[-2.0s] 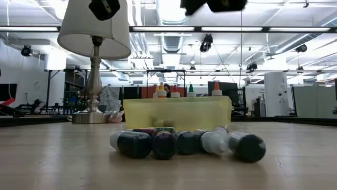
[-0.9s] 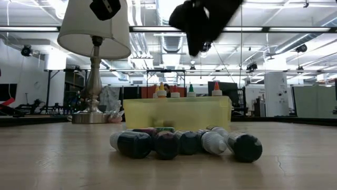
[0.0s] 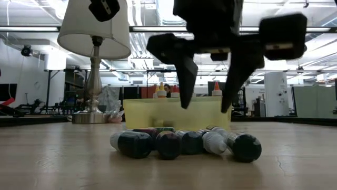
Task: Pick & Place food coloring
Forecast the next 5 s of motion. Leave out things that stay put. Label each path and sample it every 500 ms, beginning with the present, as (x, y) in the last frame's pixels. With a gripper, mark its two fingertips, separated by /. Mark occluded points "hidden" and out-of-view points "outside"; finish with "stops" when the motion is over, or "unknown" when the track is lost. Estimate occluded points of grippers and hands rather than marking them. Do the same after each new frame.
small red food coloring bottle: (215, 134) (215, 134) (217, 134) (219, 134) (219, 130) (203, 84) (175, 1) hidden hidden hidden hidden
robot's right gripper: (222, 113)/(187, 109) (234, 131)/(199, 126) (232, 140)/(199, 134) (234, 142)/(211, 139) (228, 141)/(218, 139) (205, 98)/(198, 98) outside outside outside outside outside

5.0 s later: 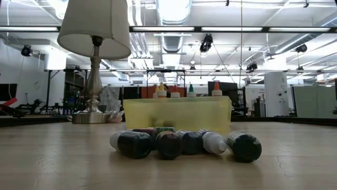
small red food coloring bottle: hidden hidden hidden hidden hidden hidden hidden (146, 20) (141, 46) (141, 81) (142, 99)
robot's left gripper: outside outside outside outside outside outside outside outside (141, 46)/(140, 45) (141, 81)/(141, 80) (145, 99)/(145, 99)

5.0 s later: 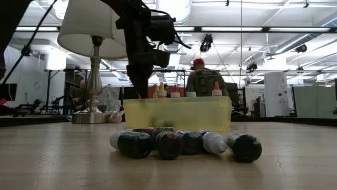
small red food coloring bottle: (142, 99) (143, 104) (143, 109) (138, 110) (134, 111) (131, 114) (131, 115) (132, 116) stops
robot's left gripper: (145, 99)/(145, 99) (146, 108)/(146, 108) (145, 109)/(145, 109) (140, 110)/(140, 110) (135, 110)/(135, 110) (132, 114)/(132, 114) (133, 114)/(133, 114) (134, 112)/(134, 112) (139, 83)/(138, 81) (140, 21)/(139, 14) outside

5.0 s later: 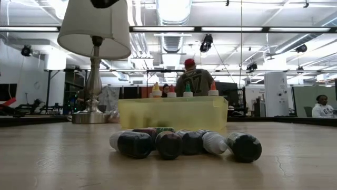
robot's left gripper: outside (103, 8)/outside (102, 3)/outside outside outside outside (117, 5)/outside (107, 25)/(100, 15) (103, 20)/(97, 9) stops
robot's right gripper: outside outside/(238, 6) outside/(253, 35) (215, 68)/(257, 93) (228, 79)/(261, 83) (238, 76)/(260, 83) (200, 51)/(214, 73) (172, 67)/(183, 77) (155, 89)/(167, 96) (165, 117)/(171, 118) (164, 128)/(168, 126)

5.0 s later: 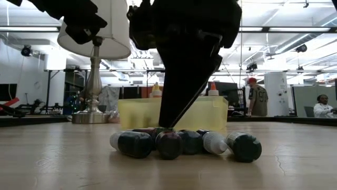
small green food coloring bottle: (158, 134) (158, 134) (157, 134) (152, 100) (144, 49) hidden hidden hidden hidden hidden hidden
robot's left gripper: (104, 20)/(99, 10) (105, 21)/(101, 12) (107, 21)/(103, 12) (109, 18)/(104, 9) outside outside outside outside outside outside outside
robot's right gripper: (164, 128)/(168, 126) (161, 134)/(166, 132) (164, 139)/(167, 137) (163, 139)/(165, 139) (151, 72)/(153, 76) outside/(154, 3) outside stops

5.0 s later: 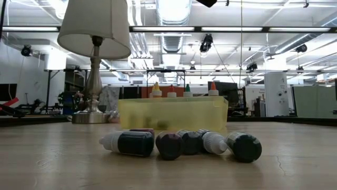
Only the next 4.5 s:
small green food coloring bottle: hidden hidden (139, 21) (143, 42) (162, 60) (167, 82) (166, 97) (167, 103) (168, 102) (167, 111)
robot's left gripper: outside outside (134, 27)/(133, 25) (138, 43)/(138, 42) (165, 56)/(166, 55) (165, 79)/(165, 78) (164, 100)/(164, 99) (165, 100)/(165, 100) (167, 99)/(166, 99) (166, 106)/(165, 106)

